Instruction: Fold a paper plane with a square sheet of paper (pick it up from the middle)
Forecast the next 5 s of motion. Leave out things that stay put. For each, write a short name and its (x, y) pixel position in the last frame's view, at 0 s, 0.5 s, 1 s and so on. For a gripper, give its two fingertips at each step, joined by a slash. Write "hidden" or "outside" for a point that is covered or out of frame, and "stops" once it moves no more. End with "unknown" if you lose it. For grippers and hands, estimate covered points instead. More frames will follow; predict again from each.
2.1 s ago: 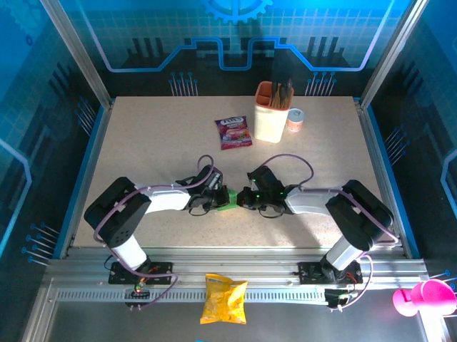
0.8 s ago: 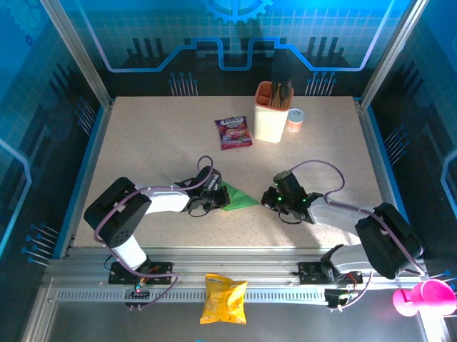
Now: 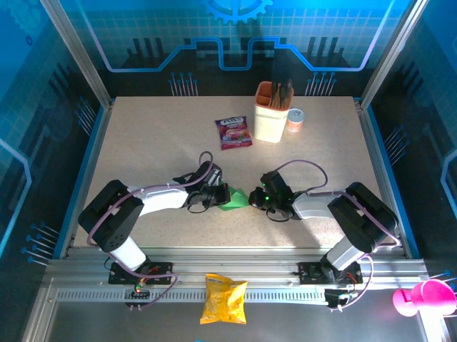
robot's left gripper: (228, 199)/(228, 199) (234, 194)/(234, 194) (240, 195)/(240, 195) (245, 202)/(245, 202) (237, 207)/(237, 207) (215, 204)/(215, 204) (212, 209)/(217, 205) (217, 214)/(223, 209) (221, 207)/(225, 204) (221, 204)/(221, 204) (220, 204)/(220, 204)
robot's right gripper: (251, 199)/(251, 199) (251, 199)/(251, 199) (251, 199)/(251, 199) (251, 199)/(251, 199) (251, 199)/(251, 199) (251, 199)/(251, 199) (253, 201)/(253, 202) (250, 204)/(251, 204) (250, 204)/(250, 204) (250, 204)/(250, 204) (241, 194)/(242, 194)

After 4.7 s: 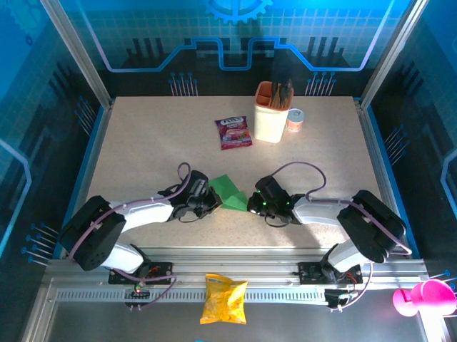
robot's right gripper: (250, 205)/(250, 205) (236, 196)/(236, 196) (228, 203)/(228, 203) (227, 202)/(233, 199) (226, 206)/(234, 201) (232, 206)/(237, 203) (235, 207)/(239, 205) (239, 210)/(244, 207) (232, 206)/(241, 201) (231, 206)/(237, 202) (235, 207)/(240, 204)

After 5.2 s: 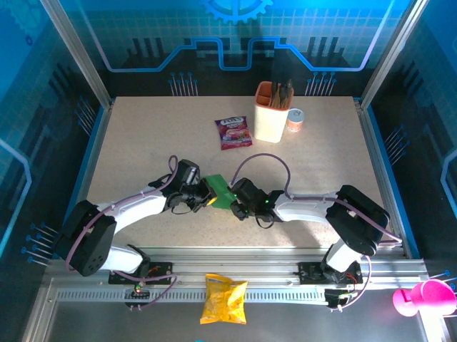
robot's left gripper: (215, 197)/(215, 197) (216, 198)/(216, 198) (216, 192)/(216, 192) (214, 192)/(215, 192) (212, 207)/(212, 207) (214, 205)/(214, 205) (215, 203)/(215, 203) (215, 203)/(215, 203) (210, 202)/(210, 202) (214, 196)/(214, 196) (217, 205)/(217, 205)
robot's right gripper: (235, 207)/(240, 204) (237, 208)/(238, 208) (238, 208)/(238, 208) (237, 209)/(238, 209) (237, 209)/(237, 209) (232, 212)/(233, 212) (233, 210)/(233, 210) stops

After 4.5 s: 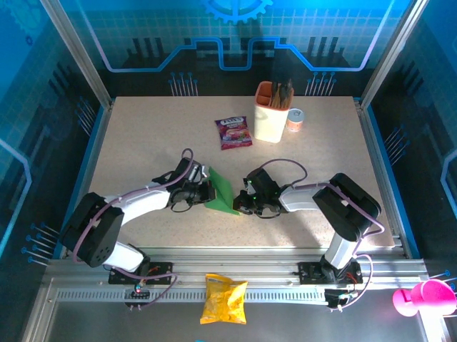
robot's left gripper: (214, 196)/(214, 196) (217, 205)/(217, 205) (216, 204)/(217, 204) (216, 204)/(216, 204) (216, 204)/(216, 204) (216, 204)/(216, 204) (208, 199)/(208, 199) (216, 201)/(216, 201) (220, 201)/(220, 201) (223, 198)/(223, 198) (220, 194)/(220, 194)
robot's right gripper: (234, 208)/(234, 208) (230, 208)/(236, 209) (228, 206)/(235, 203) (228, 210)/(236, 205) (230, 209)/(236, 206) (232, 209)/(233, 207) (230, 209)/(230, 209) (227, 209)/(227, 209) (224, 209)/(225, 209) stops

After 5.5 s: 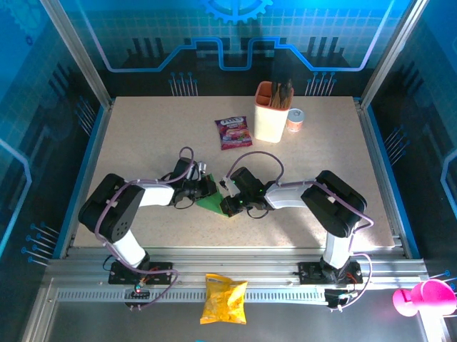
robot's left gripper: (216, 189)/(216, 189) (215, 188)/(215, 188) (215, 188)/(215, 188) (215, 188)/(215, 188) (215, 188)/(215, 188) (215, 188)/(215, 188) (207, 183)/(207, 183) (201, 181)/(201, 180) (216, 191)/(216, 191) stops
robot's right gripper: (223, 209)/(223, 209) (228, 207)/(232, 206) (219, 206)/(219, 205) (216, 206)/(216, 205) (221, 209)/(221, 209) (225, 207)/(225, 207) (228, 207)/(228, 208) (233, 210)/(233, 210) (221, 206)/(221, 205) (225, 212)/(225, 212) (227, 212)/(227, 212)

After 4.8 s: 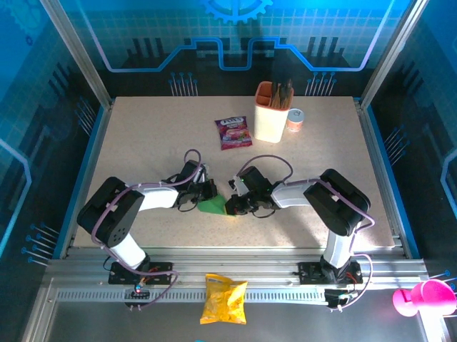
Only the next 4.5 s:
robot's left gripper: (215, 192)/(215, 192) (214, 180)/(215, 180) (222, 197)/(223, 197) (222, 202)/(223, 202) (211, 197)/(211, 197) (198, 189)/(198, 189) (173, 178)/(173, 178) (215, 186)/(215, 186) stops
robot's right gripper: (226, 212)/(227, 212) (227, 212)/(227, 212) (226, 212)/(227, 212) (226, 211)/(227, 211) (227, 212)/(227, 212) (227, 213)/(227, 213) (227, 213)/(228, 213) (227, 213)/(227, 213) (233, 214)/(234, 214) (246, 219)/(246, 219)

